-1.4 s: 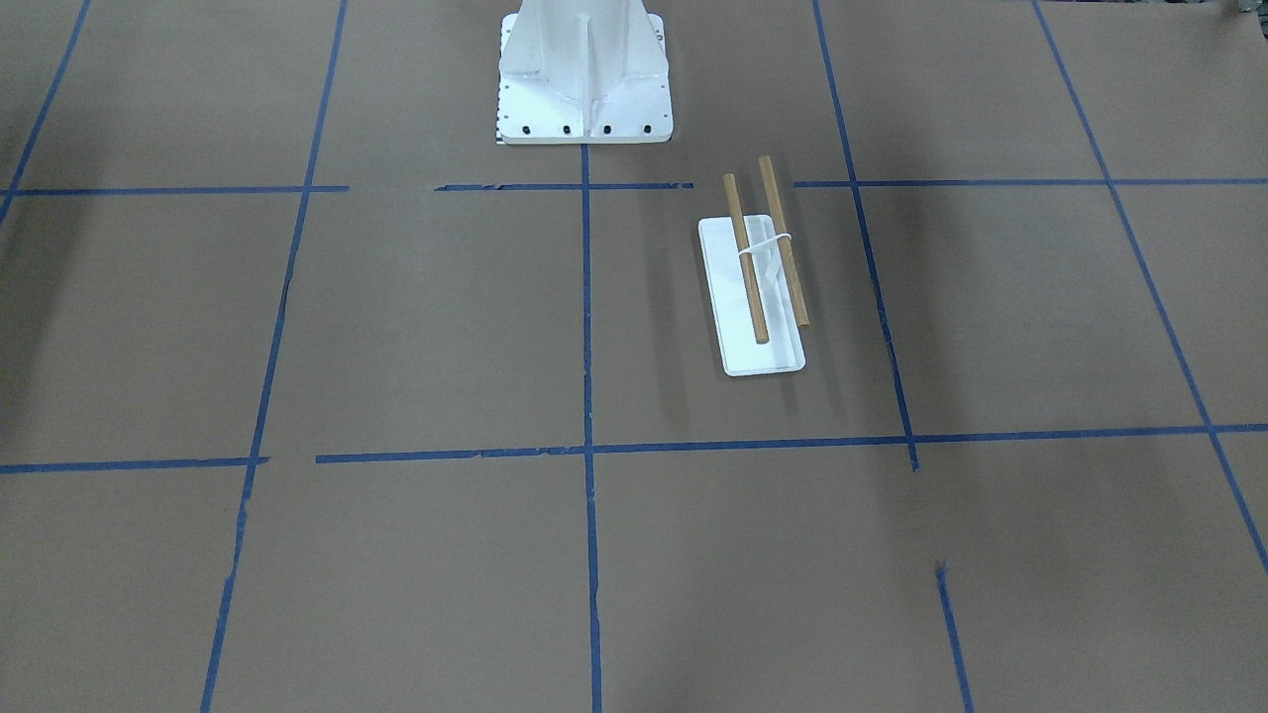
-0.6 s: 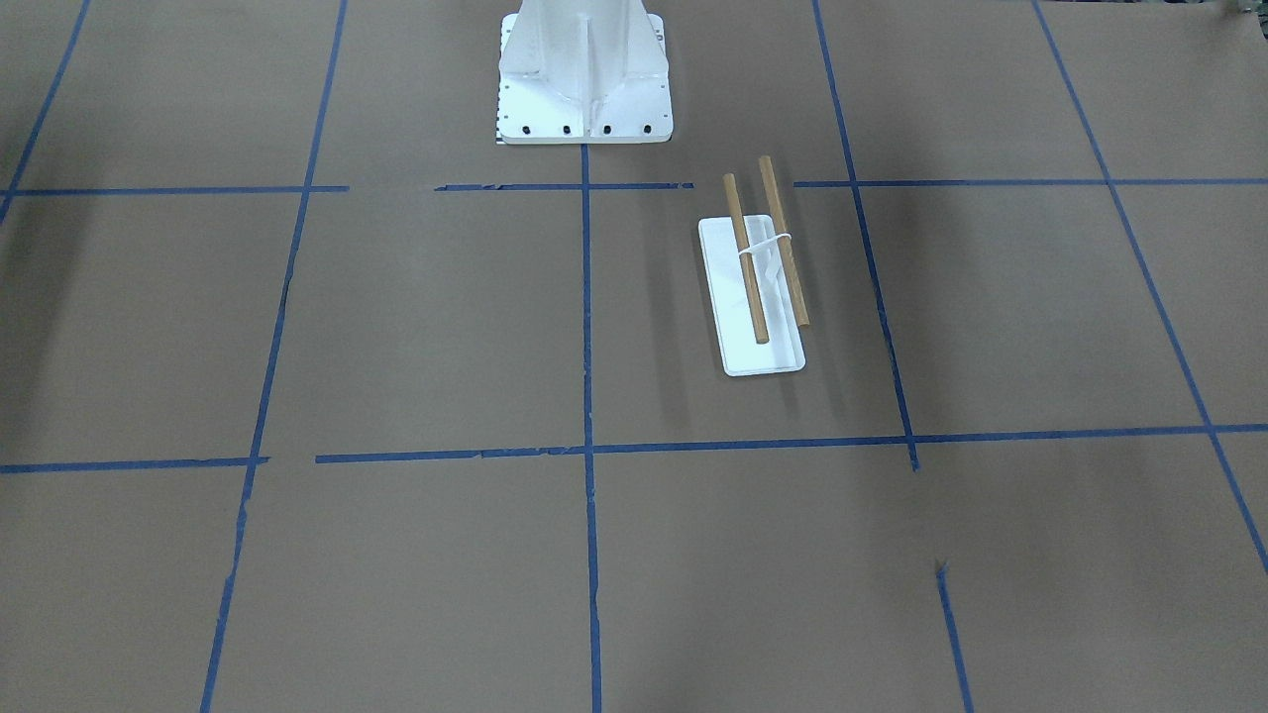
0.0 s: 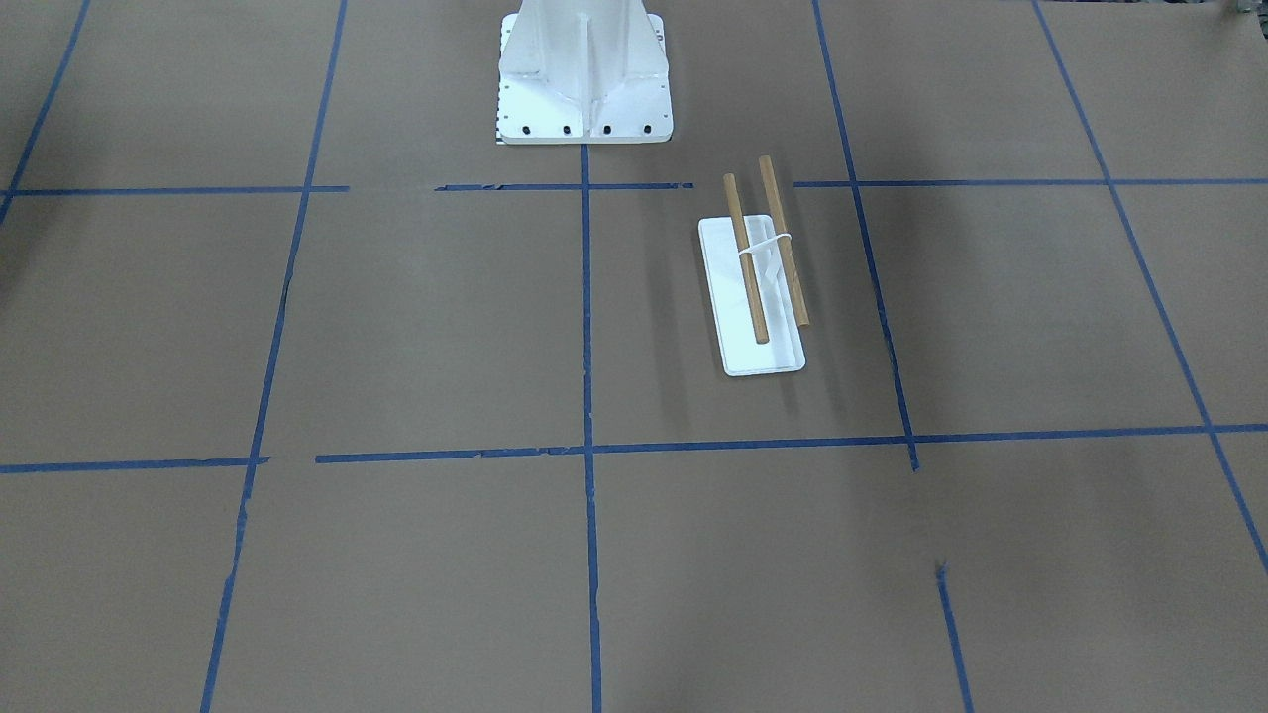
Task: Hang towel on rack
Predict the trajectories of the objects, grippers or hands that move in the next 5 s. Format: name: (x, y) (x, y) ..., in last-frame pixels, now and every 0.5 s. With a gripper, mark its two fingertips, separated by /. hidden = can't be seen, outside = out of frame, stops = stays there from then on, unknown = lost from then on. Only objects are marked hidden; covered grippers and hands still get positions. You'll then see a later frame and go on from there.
robot's left gripper: outside outside outside outside outside outside outside outside outside outside (1177, 354)/(1107, 326)
robot's right gripper: outside outside outside outside outside outside outside outside outside outside (217, 370)/(212, 372)

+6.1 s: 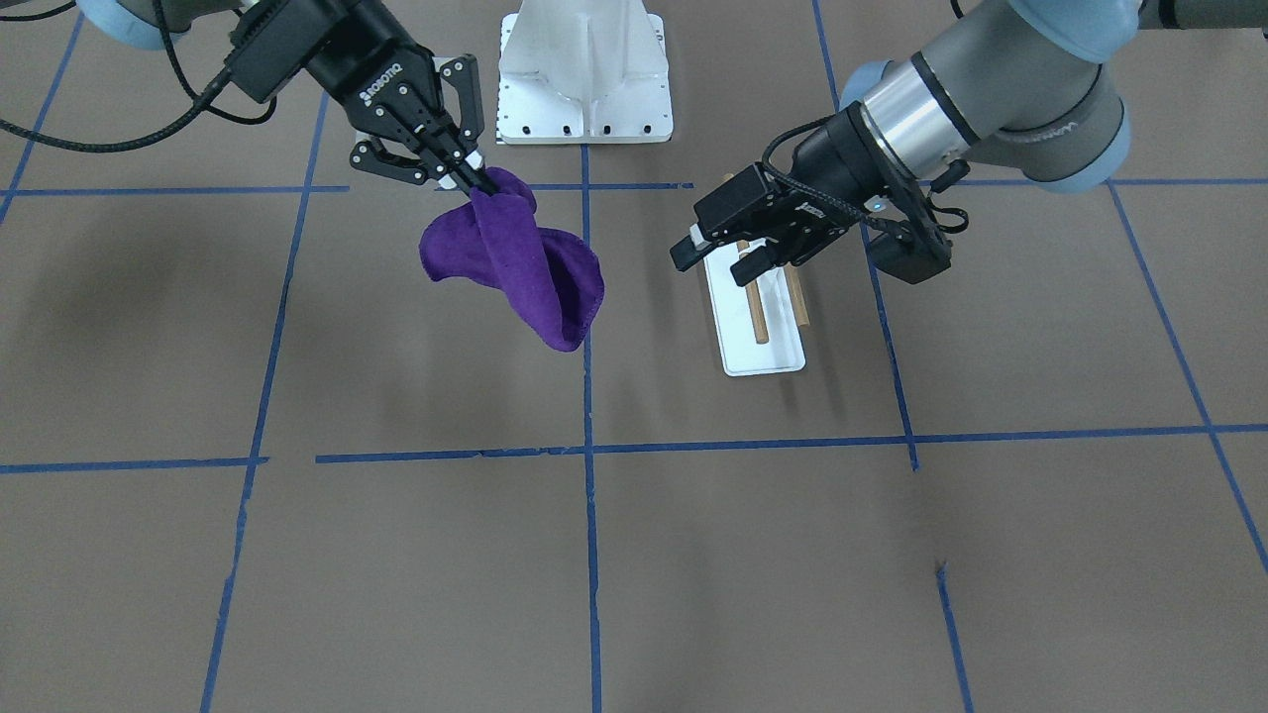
purple towel: (517, 257) (540, 238) (563, 219) (586, 200) (580, 196) (580, 206) (592, 232) (604, 258) (605, 276) (600, 275) (595, 258)
robot's left gripper: (728, 281)/(672, 264) (680, 273)/(624, 263) (673, 273)/(616, 264) (653, 258)/(595, 247) (619, 254)/(592, 249) (607, 252)/(605, 252) (609, 254)/(607, 253) (610, 254)/(608, 253) (602, 244)/(600, 244) (602, 255)/(600, 255) (600, 235)/(598, 234)
robot's right gripper: (501, 197)/(497, 201) (569, 148)/(564, 152) (579, 128)/(575, 133) (573, 136)/(569, 141) (572, 138)/(567, 143) (572, 137)/(567, 142) (590, 96)/(541, 153) (574, 84)/(509, 158) (472, 142)/(403, 201) (325, 227)/(235, 263) (190, 261)/(84, 280)

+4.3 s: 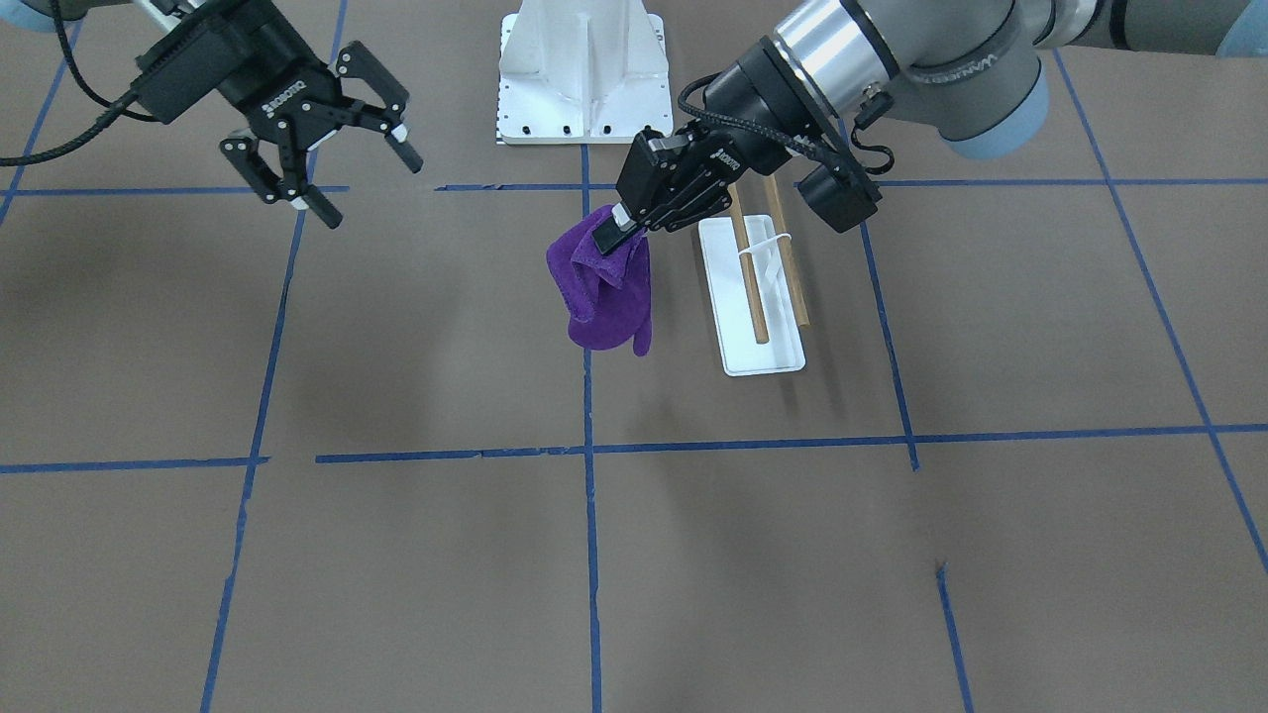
purple towel: (602, 283) (597, 266) (593, 249) (640, 219) (712, 225) (780, 236) (806, 248) (786, 253) (767, 259) (757, 261) (757, 261)
robot's left gripper: (601, 252)/(599, 251) (600, 245)/(598, 244) (610, 217)/(608, 216) (653, 188)/(651, 188) (747, 180)/(745, 181) (852, 206)/(851, 207) (901, 227)/(900, 229) (916, 231)/(891, 252) (922, 216)/(862, 253) (965, 235)/(888, 264) (1044, 278)/(954, 293)
robot's right gripper: (398, 185)/(320, 233) (259, 253)/(161, 278) (98, 257)/outside outside outside outside outside outside outside outside outside

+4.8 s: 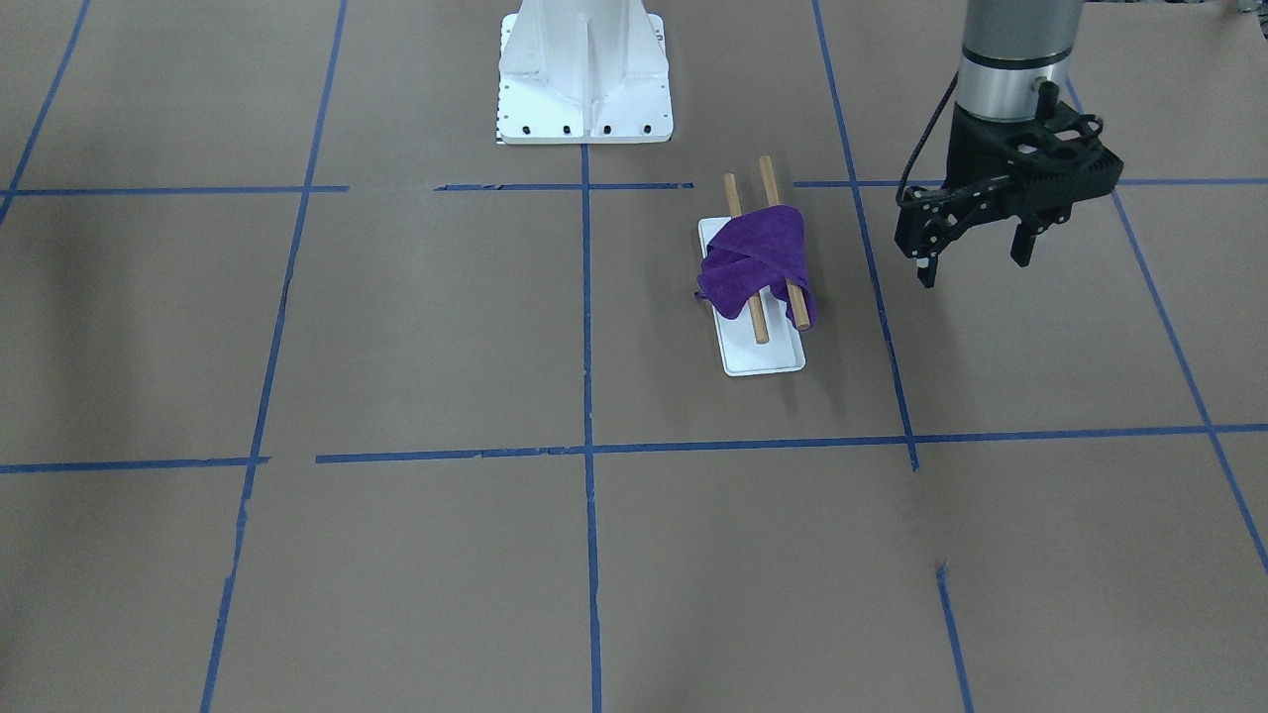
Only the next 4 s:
robot's left gripper: (1011, 262)/(924, 283) (1128, 299)/(1030, 305) outside/(1177, 320) outside outside outside stops

